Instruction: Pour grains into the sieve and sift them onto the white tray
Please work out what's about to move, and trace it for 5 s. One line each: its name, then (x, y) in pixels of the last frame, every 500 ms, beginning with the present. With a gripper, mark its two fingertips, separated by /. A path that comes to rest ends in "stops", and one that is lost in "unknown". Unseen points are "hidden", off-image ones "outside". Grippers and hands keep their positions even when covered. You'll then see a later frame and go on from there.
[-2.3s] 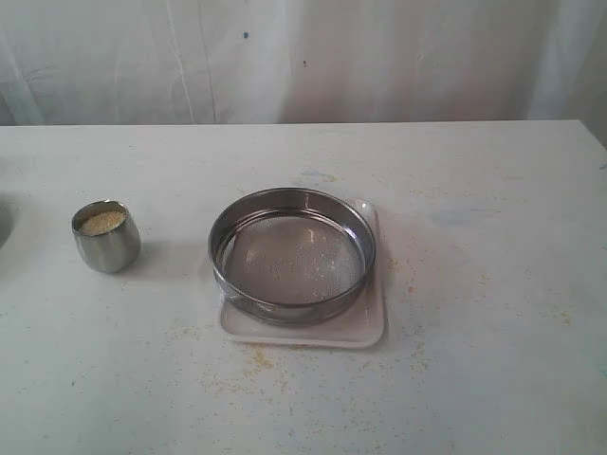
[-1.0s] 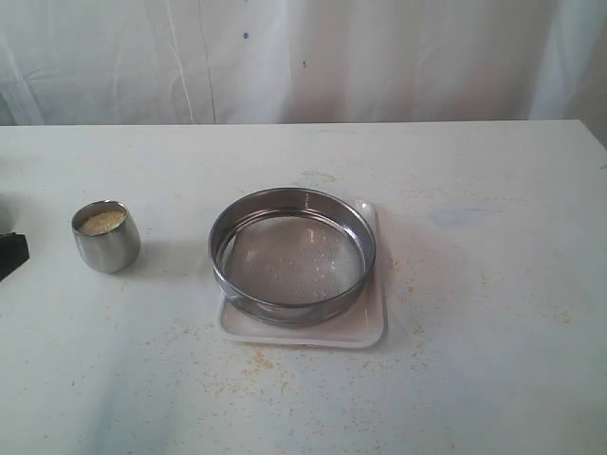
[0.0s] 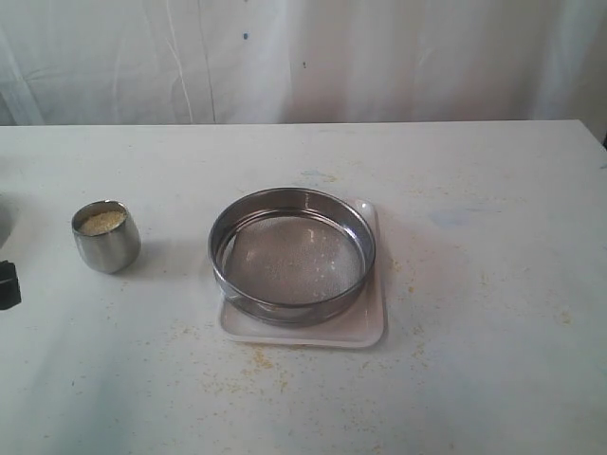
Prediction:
robot's left gripper: outside/(11, 260) outside/(31, 258) (14, 247)/(79, 249) (27, 269)/(112, 264) (68, 249)/(146, 252) (62, 238)/(141, 239) (69, 221)/(146, 222) (70, 231)/(147, 231) (60, 232)/(137, 226) (64, 231)/(140, 226) (74, 232)/(135, 229)

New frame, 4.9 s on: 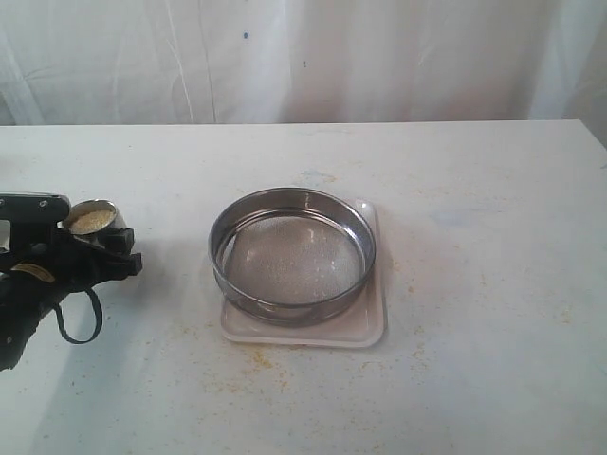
small steel cup: (98, 235) (99, 235) (107, 235) (125, 238) (138, 234) (166, 215) (212, 192) (234, 202) (244, 211) (252, 216) (257, 227)
yellow grains: (93, 225) (94, 224) (103, 224) (122, 228) (135, 225) (163, 207) (211, 183) (235, 197) (250, 210) (263, 218) (269, 234)
robot's left gripper: (74, 232)/(135, 229) (73, 231)/(135, 229) (86, 229)/(146, 232) (102, 229)/(161, 237) (122, 232)/(178, 245) (125, 197)/(182, 216) (189, 180)/(242, 208) (222, 174)/(269, 217) (225, 187)/(258, 244) (243, 181)/(265, 244) (254, 197)/(266, 262)

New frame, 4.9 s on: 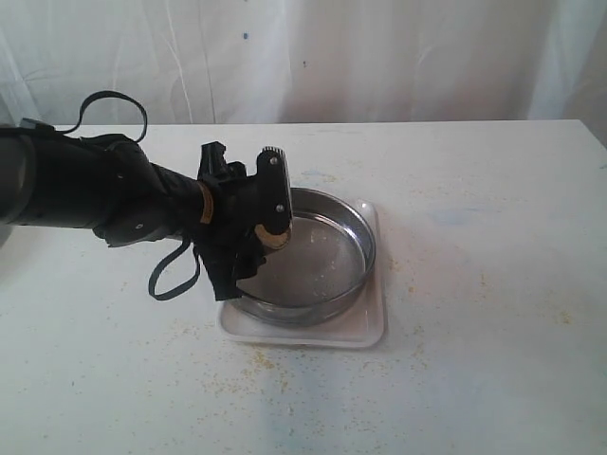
small steel cup: (258, 225) (254, 232) (249, 234) (247, 230) (251, 217) (255, 195) (250, 183) (246, 173) (249, 178) (255, 186) (245, 188)
round steel sieve: (292, 256) (290, 257) (281, 257) (272, 257) stops
white tray: (303, 274) (301, 275) (291, 276) (282, 277) stops
yellow grains: (270, 230) (265, 243) (263, 260) (263, 275) (267, 280) stops
robot's left gripper: (253, 195)/(268, 259) (254, 203)/(258, 269) (250, 203)/(242, 269) (243, 202)/(227, 267) (250, 183)/(227, 246) (266, 172)/(229, 229) (276, 171)/(226, 216) (282, 160)/(223, 193) (281, 167)/(217, 189) (297, 185)/(233, 203) (309, 186)/(244, 207)

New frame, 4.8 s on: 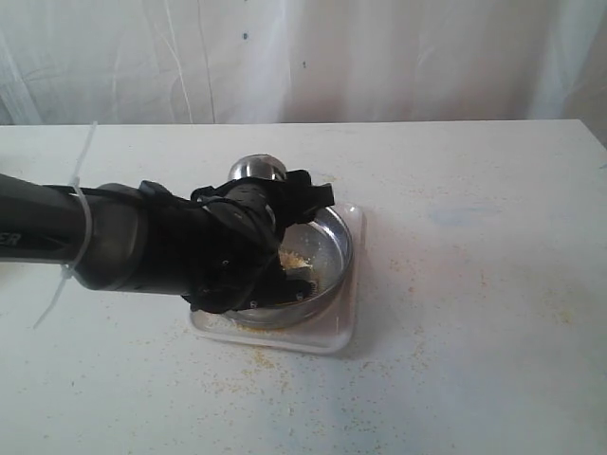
small steel cup: (259, 191) (223, 183) (188, 174) (157, 173) (143, 205) (129, 237) (125, 246) stops
robot's left gripper: (304, 186)/(239, 206) (297, 155)/(245, 201) (253, 84)/(297, 158) (113, 172)/(175, 213) (95, 216)/(158, 238) (103, 229)/(164, 246) (103, 241)/(163, 251) (103, 242)/(162, 250) (104, 240)/(163, 251) (108, 241)/(166, 252) (102, 240)/(173, 252)

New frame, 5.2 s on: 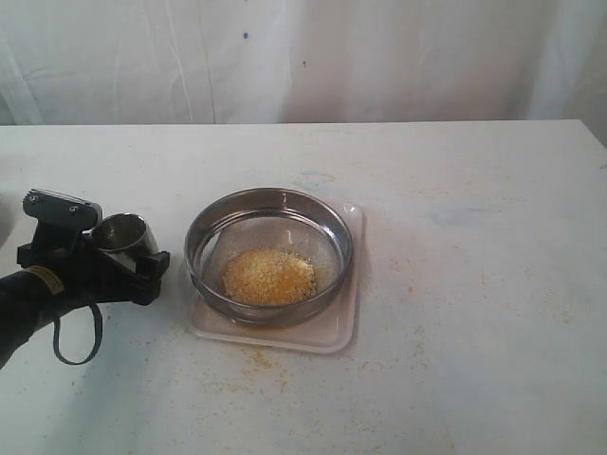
robot's left gripper: (101, 241)/(173, 253) (77, 240)/(154, 252) (77, 281)/(80, 281) (78, 271)/(82, 273) (76, 269)/(79, 271) outside/(3, 306) outside outside outside outside outside

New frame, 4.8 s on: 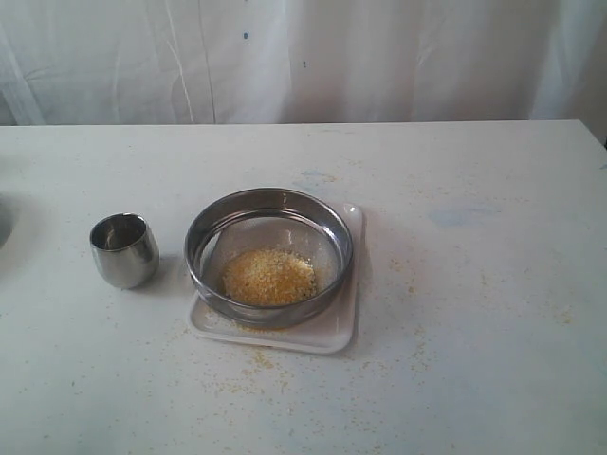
round steel sieve: (269, 257) (269, 257) (269, 257) (269, 257) (269, 257) (269, 257) (269, 257) (269, 257) (267, 264) (263, 269) (267, 265)
robot's right gripper: outside outside outside (597, 131)/(597, 131) (435, 276)/(435, 276) (411, 244)/(434, 243) (331, 217)/(369, 215) (312, 235)/(344, 222) (315, 254)/(338, 243) (317, 240)/(322, 238) (323, 223)/(326, 222)

